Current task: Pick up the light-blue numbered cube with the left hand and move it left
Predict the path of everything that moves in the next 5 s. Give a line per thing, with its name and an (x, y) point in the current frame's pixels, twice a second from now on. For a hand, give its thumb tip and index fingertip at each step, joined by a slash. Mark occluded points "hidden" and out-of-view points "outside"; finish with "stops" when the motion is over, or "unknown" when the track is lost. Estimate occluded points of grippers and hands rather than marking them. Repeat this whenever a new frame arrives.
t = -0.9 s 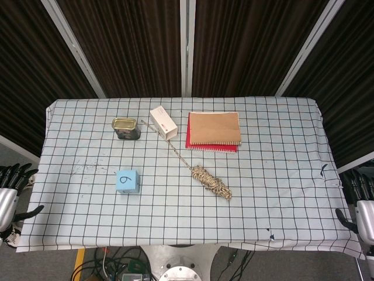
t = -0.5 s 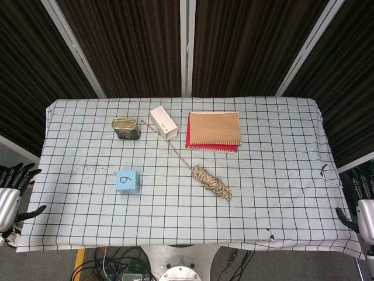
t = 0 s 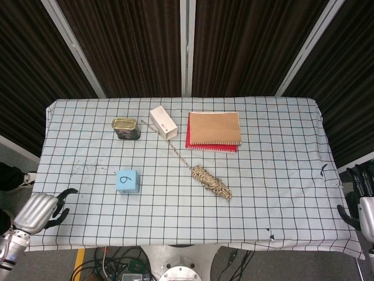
light-blue numbered cube: (127, 181) (127, 181) (127, 181) (128, 180) (128, 178) (129, 176) (130, 176) (129, 175) (130, 175) (129, 175) (126, 172)
left robot hand: (68, 209)/(78, 191) (98, 219)/(112, 204) (111, 214)/(126, 197) (118, 207)/(133, 191) (122, 200)/(136, 186) (128, 192)/(140, 180) (135, 186)/(146, 176) (131, 181)/(141, 171) (138, 193)/(150, 183) (136, 192)/(146, 183) (131, 182)/(139, 174)

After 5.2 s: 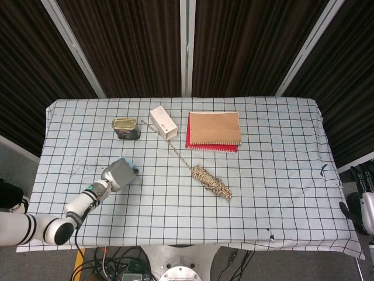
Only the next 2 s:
light-blue numbered cube: (124, 170) (119, 166) (112, 166) (107, 166) (106, 166)
left robot hand: (130, 178)/(138, 170) (122, 164)/(129, 156) (110, 158)/(116, 150) (101, 155)/(107, 147) (99, 148)/(106, 138)

